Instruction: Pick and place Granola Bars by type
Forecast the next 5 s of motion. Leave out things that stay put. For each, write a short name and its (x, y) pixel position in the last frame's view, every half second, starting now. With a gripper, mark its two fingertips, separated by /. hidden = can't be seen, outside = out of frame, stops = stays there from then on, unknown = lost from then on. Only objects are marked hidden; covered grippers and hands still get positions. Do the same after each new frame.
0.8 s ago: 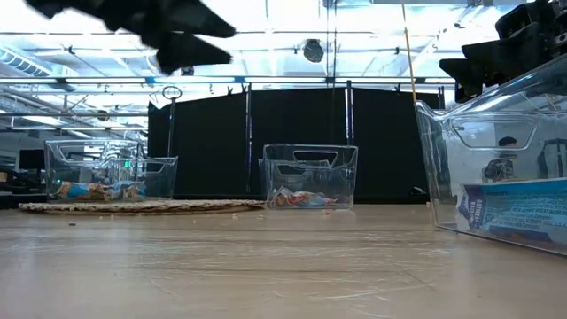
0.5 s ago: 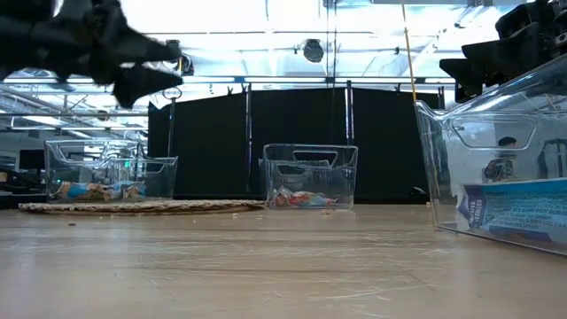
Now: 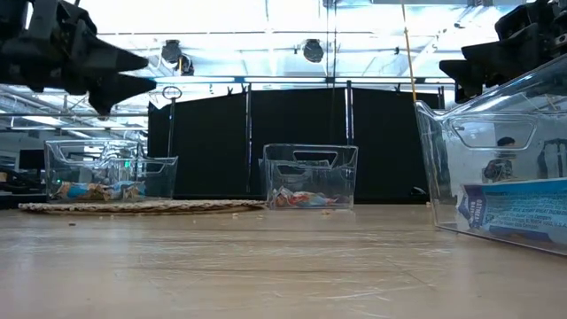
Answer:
robot's left gripper: (158, 83)/(149, 62) (137, 76)/(121, 55) stops

